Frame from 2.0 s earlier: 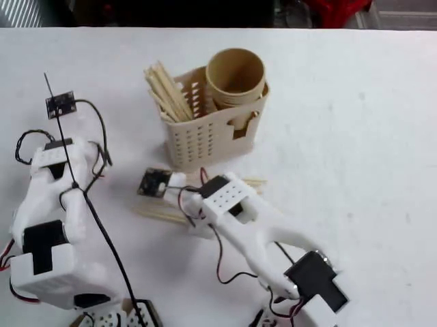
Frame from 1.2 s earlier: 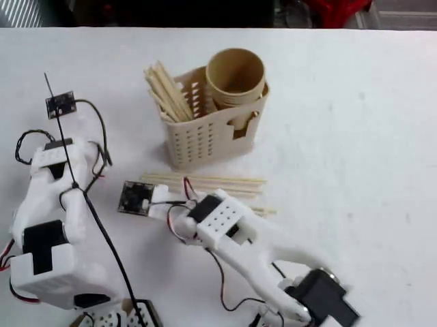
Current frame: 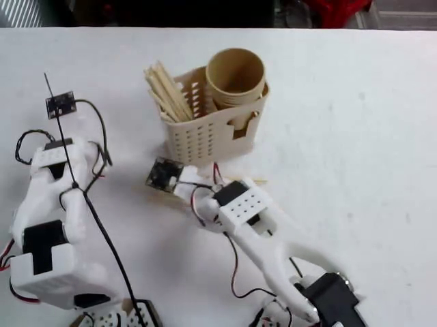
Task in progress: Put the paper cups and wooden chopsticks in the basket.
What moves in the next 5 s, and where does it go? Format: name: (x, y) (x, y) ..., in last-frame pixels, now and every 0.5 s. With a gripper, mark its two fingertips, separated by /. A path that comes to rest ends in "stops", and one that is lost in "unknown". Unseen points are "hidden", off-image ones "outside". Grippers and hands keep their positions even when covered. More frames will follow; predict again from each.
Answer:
wooden chopstick: (203, 208) (203, 208) (205, 210) (200, 192) (190, 160) (173, 110) (163, 74) (179, 104) stops
right gripper: (208, 213)/(213, 200) (202, 218)/(206, 205) (203, 215)/(206, 206) (195, 192)/(198, 187) (181, 158)/(185, 153) (161, 104)/(167, 99) (150, 58)/(160, 51) (162, 69)/(178, 56) (193, 147)/(205, 135) (199, 208)/(206, 195) (197, 224)/(201, 211)

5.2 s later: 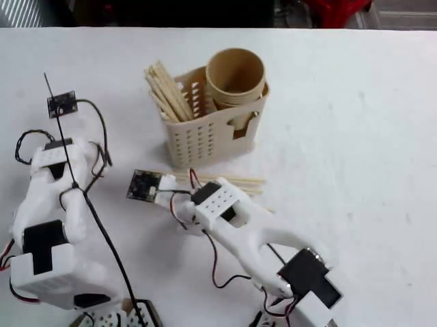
wooden chopstick: hidden (202, 217) (203, 220) (203, 221) (207, 216) (203, 181) (167, 77) (156, 54) (165, 72) (176, 95) (180, 104)
right gripper: (198, 222)/(202, 210) (199, 223)/(203, 210) (200, 223)/(204, 213) (199, 223)/(200, 217) (206, 218)/(208, 213) (194, 178)/(198, 173) (160, 76)/(167, 71) (147, 48)/(155, 45) (168, 78)/(179, 72) (196, 118)/(210, 108) (205, 151)/(218, 141)

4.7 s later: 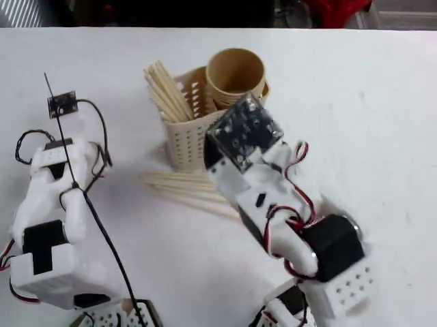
wooden chopstick: (208, 208) (208, 208) (208, 208) (206, 203) (202, 189) (199, 175) (173, 83) (170, 57) (173, 83) (180, 102) (180, 102)
right gripper: (207, 134)/(223, 123) (203, 163)/(214, 153) (200, 192)/(206, 184) (195, 202)/(198, 196) (189, 185)/(193, 179) (183, 167)/(187, 162) (166, 79)/(174, 74) (158, 42)/(165, 39) (161, 65)/(174, 56) (178, 111)/(196, 98) (206, 177)/(217, 164)

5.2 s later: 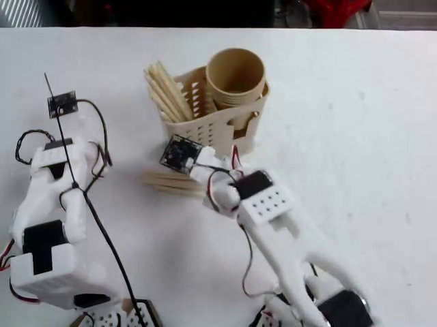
wooden chopstick: (206, 178) (206, 178) (206, 178) (206, 178) (206, 178) (206, 178) (206, 178) (205, 182) (203, 186) stops
wooden chopstick: (201, 183) (201, 183) (201, 183) (202, 185) (202, 195) stops
wooden chopstick: (202, 188) (202, 188) (202, 188) (202, 191) (202, 199) (201, 204) (201, 204) (201, 204) stops
wooden chopstick: (213, 199) (213, 199) (213, 199) (213, 199) (210, 207) (209, 213) (209, 213) hidden hidden hidden hidden
right gripper: (217, 200)/(225, 187) (231, 193)/(241, 181) (231, 193)/(241, 181) (228, 196)/(237, 185) (243, 204)/(253, 196) (253, 205)/(265, 199) (258, 194)/(269, 189) (241, 201)/(250, 193) (219, 213)/(224, 201) (204, 215)/(208, 203) (203, 203)/(206, 193)

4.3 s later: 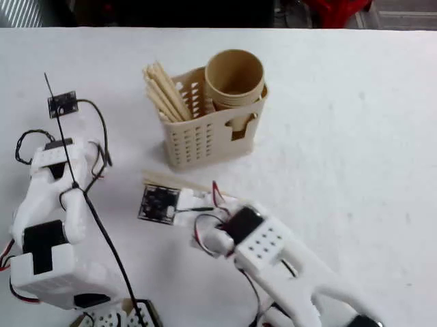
wooden chopstick: (203, 189) (204, 187) (205, 186) (206, 184) (196, 131) (186, 79) (180, 85) (179, 104) stops
wooden chopstick: (201, 202) (201, 201) (201, 200) (201, 198) (202, 197) (202, 197) (202, 196) hidden hidden hidden (202, 188)
right gripper: (205, 219)/(208, 206) (204, 208)/(207, 197) (203, 196)/(206, 188) (201, 184)/(204, 178) (190, 124)/(195, 120) (178, 65)/(185, 62) (175, 62)/(193, 56) (191, 147)/(205, 134) (205, 202)/(210, 189) (207, 203)/(211, 193) (209, 203)/(212, 197)

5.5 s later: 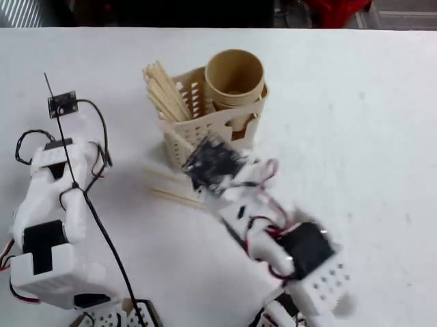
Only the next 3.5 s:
wooden chopstick: (209, 165) (175, 60) (176, 56) (175, 61) (177, 77) (179, 93) (180, 102) (180, 102)
right gripper: (190, 153)/(195, 149) (171, 61)/(178, 56) (169, 48)/(176, 45) (169, 60)/(177, 57) (175, 101)/(185, 95) (181, 143)/(193, 133) (190, 177)/(201, 164) (203, 199)/(211, 186)

